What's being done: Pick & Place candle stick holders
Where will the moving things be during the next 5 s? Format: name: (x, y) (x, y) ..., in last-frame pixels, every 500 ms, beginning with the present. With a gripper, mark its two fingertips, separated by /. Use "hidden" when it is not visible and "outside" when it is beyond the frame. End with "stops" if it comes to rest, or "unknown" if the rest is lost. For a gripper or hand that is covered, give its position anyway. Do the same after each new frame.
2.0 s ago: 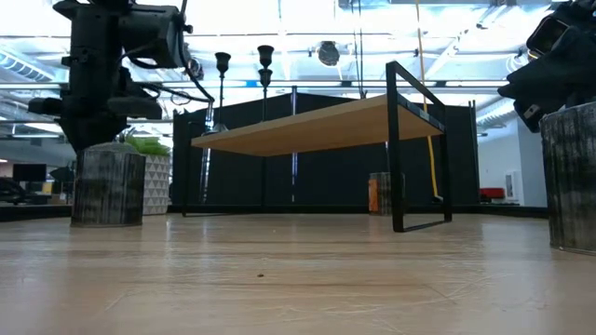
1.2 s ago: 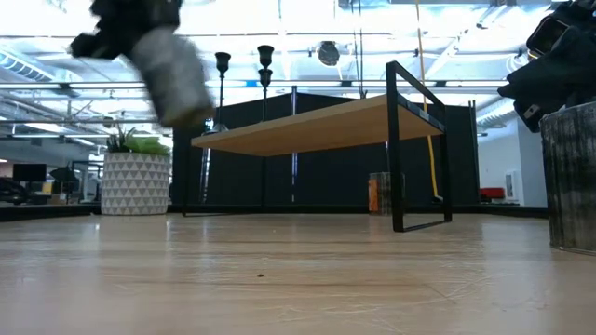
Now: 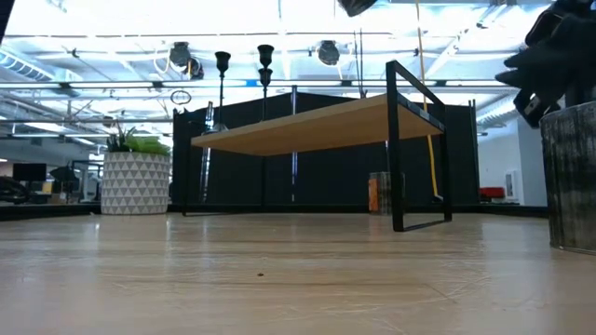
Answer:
grey streaked candle with orange label: (356, 0) (358, 0) (359, 0) (359, 0) (359, 0) (357, 0) (351, 1) (347, 4) (352, 3) (356, 5) (367, 27)
robot's left gripper: outside outside outside outside outside outside outside outside outside outside (313, 1)/outside
robot's right gripper: (506, 57)/(499, 69) (485, 12)/(480, 26) (480, 14)/(475, 27) outside outside outside outside outside/(337, 1) (327, 2)/(329, 24) (330, 4)/(333, 25) (349, 35)/(357, 48)

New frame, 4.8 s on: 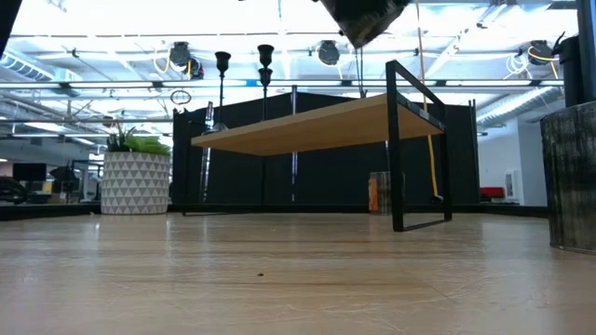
grey streaked candle with orange label: (361, 9) (374, 54) (372, 67) (373, 78) (382, 78) (381, 78) (382, 78) (376, 87) stops
robot's left gripper: outside (304, 0)/outside (284, 4)/outside stops
robot's right gripper: (340, 14)/(345, 32) (354, 78)/(364, 82) (344, 97)/(354, 110) (357, 98)/(368, 114) (366, 99)/(376, 114) (369, 102)/(378, 116) (370, 102)/(380, 117) (375, 89)/(384, 106) (394, 73)/(400, 92) (417, 33)/(414, 65) (416, 29)/(416, 65)

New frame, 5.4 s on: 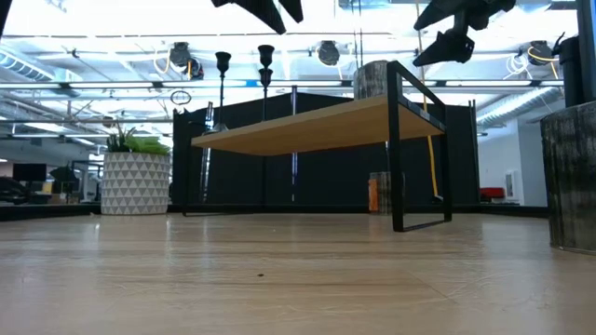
robot's left gripper: (284, 31)/(300, 19) (281, 39)/(297, 20) (275, 37)/(290, 14) (275, 38)/(290, 14) (275, 38)/(290, 14) (275, 38)/(290, 14) (275, 38)/(290, 14) (272, 33)/(287, 11) (268, 24)/outside (265, 14)/outside (264, 14)/outside
robot's right gripper: (414, 23)/(414, 61) (393, 32)/(394, 46) (376, 55)/(376, 56) (386, 68)/(386, 68) (384, 78)/(384, 78) (416, 35)/(416, 35) (546, 13)/(545, 14) outside/(568, 16) outside/(587, 96) outside outside

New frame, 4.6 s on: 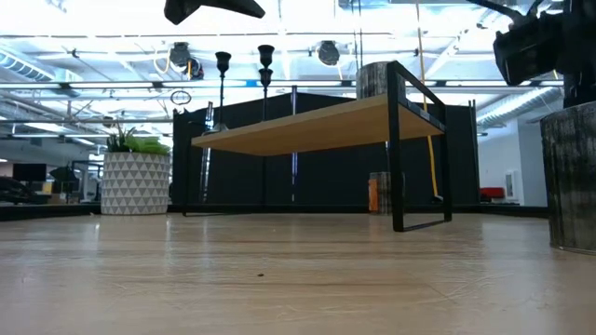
grey streaked candle with orange label: (585, 179) (588, 179) (588, 179) (588, 179) (588, 179) (591, 179) (594, 175) (563, 133) (421, 0) (360, 0) (358, 33)
robot's right gripper: outside outside outside outside outside outside outside (594, 115)/(594, 115) outside outside (367, 30)/(367, 30)

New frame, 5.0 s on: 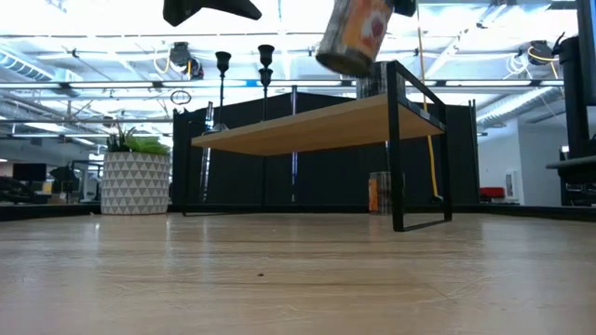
grey streaked candle with orange label: (358, 33) (356, 50) (355, 67) (353, 73) stops
robot's left gripper: (261, 17)/outside (260, 15)/outside (260, 16)/outside (259, 14)/outside (259, 17)/outside (258, 36)/(265, 13) (205, 9)/outside (195, 18)/outside stops
robot's right gripper: (367, 30)/(367, 30) (367, 63)/(367, 63) (366, 63)/(366, 63) (352, 57)/(353, 58) (384, 18)/(384, 18) (404, 57)/(407, 58) (405, 111)/(411, 113) (402, 149)/(415, 152) (396, 170)/(410, 172) (388, 170)/(401, 174) (394, 185)/(404, 187)

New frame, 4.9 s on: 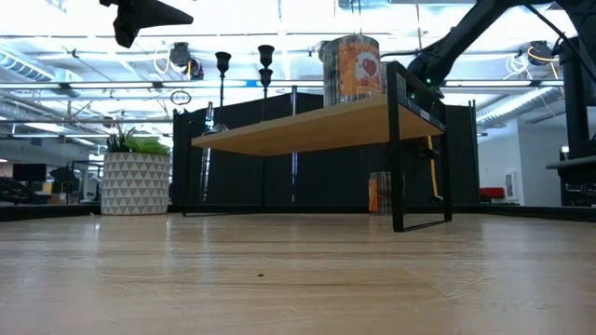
grey streaked candle with orange label: (386, 194) (387, 193) (392, 180) (398, 109) (364, 31) (328, 41) (319, 71) (325, 86) (327, 86) (326, 86) (327, 91)
robot's right gripper: (392, 184)/(404, 187) (399, 186)/(400, 187) (403, 171)/(404, 171) (410, 104)/(411, 104) (382, 23)/(382, 23) (342, 40)/(342, 40) (331, 67)/(331, 67) (333, 81)/(333, 81) (335, 82)/(335, 82) (333, 80)/(333, 80) (327, 85)/(328, 87)

